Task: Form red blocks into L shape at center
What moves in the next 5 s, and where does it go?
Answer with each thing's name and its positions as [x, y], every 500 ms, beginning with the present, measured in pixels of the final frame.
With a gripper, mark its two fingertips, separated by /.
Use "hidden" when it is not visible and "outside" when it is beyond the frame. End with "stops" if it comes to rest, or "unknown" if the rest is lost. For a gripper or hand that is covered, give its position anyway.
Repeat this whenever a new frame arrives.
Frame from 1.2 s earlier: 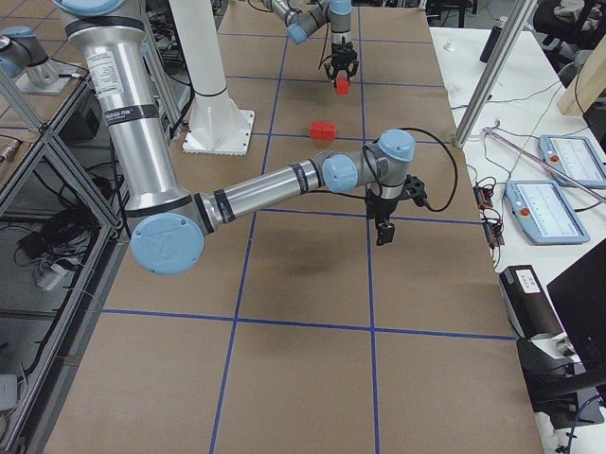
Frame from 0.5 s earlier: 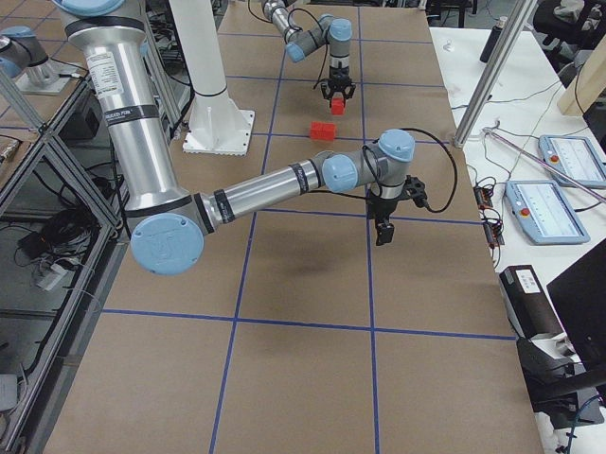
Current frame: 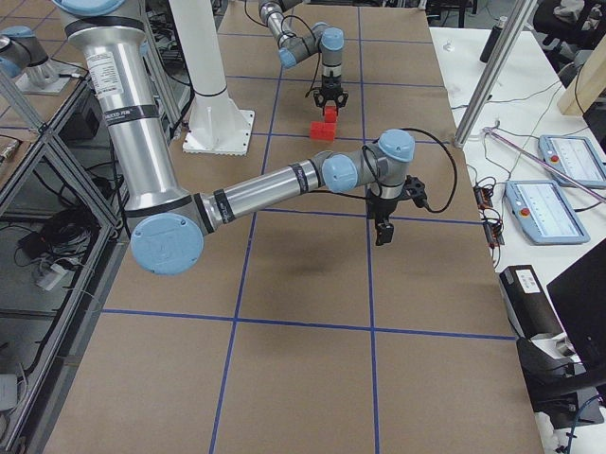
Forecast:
robot's left gripper: [336, 115]/[324, 115] [336, 118]/[324, 118] [334, 120]/[322, 120] [333, 121]/[321, 121] [332, 123]/[320, 123] [333, 125]/[321, 125] [334, 126]/[322, 126] [340, 127]/[321, 127] [343, 124]/[323, 125] [350, 114]/[329, 116] [357, 103]/[336, 107]

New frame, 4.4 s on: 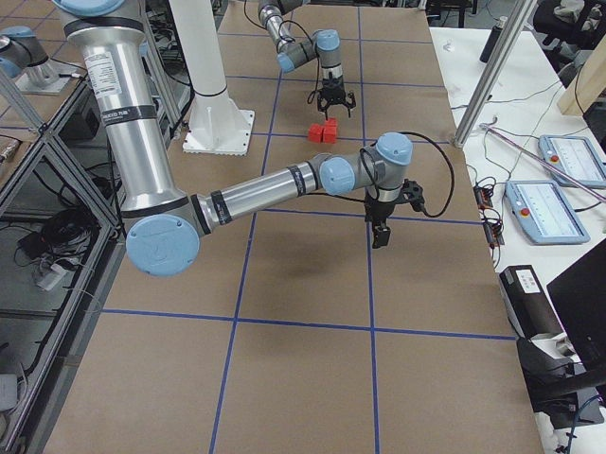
robot's left gripper: [349, 115]/[329, 118] [355, 105]/[334, 108] [368, 92]/[350, 98] [377, 73]/[361, 81] [385, 43]/[373, 52] [371, 11]/[365, 20] outside/[348, 7] outside stops
robot's right gripper: [368, 222]/[376, 246] [368, 223]/[375, 247] [366, 226]/[373, 250] [365, 226]/[372, 251] [363, 229]/[370, 254] [362, 230]/[369, 254] [358, 235]/[364, 260] [351, 243]/[356, 269] [351, 250]/[355, 276] [343, 279]/[341, 309] [330, 296]/[326, 328]

